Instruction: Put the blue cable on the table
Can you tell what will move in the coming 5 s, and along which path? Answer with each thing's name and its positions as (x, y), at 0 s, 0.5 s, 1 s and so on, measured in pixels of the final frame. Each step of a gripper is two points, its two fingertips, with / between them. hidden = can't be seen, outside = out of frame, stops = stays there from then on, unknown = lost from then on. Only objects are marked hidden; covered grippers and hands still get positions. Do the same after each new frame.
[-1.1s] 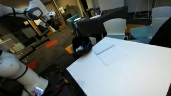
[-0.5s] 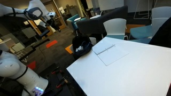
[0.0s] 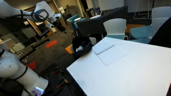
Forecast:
blue cable: (86, 47) (86, 47) (86, 47) (86, 47) (86, 47) (86, 47) (86, 47) (85, 47) (84, 47) (82, 46) (79, 47)
gripper: (66, 33)/(63, 32) (78, 36)/(74, 36) (82, 39)/(78, 38) (82, 42)/(78, 42) (84, 43)/(80, 44) (86, 44)/(82, 44) (85, 44)/(84, 44) (84, 45)/(84, 45) (82, 43)/(82, 43) (79, 40)/(79, 40) (74, 43)/(74, 43)

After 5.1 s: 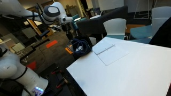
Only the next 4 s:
blue cable: (79, 47) (76, 59) (78, 59) (81, 60) (85, 64) (86, 65) (86, 65) (88, 64) (88, 63)
gripper: (73, 44)/(74, 43) (66, 45)/(66, 45) (66, 44)/(66, 43) (72, 44)/(73, 44) (81, 53)/(81, 53) (82, 61)/(83, 59) (79, 55)/(81, 52) (70, 46)/(72, 43) (66, 42)/(68, 40)

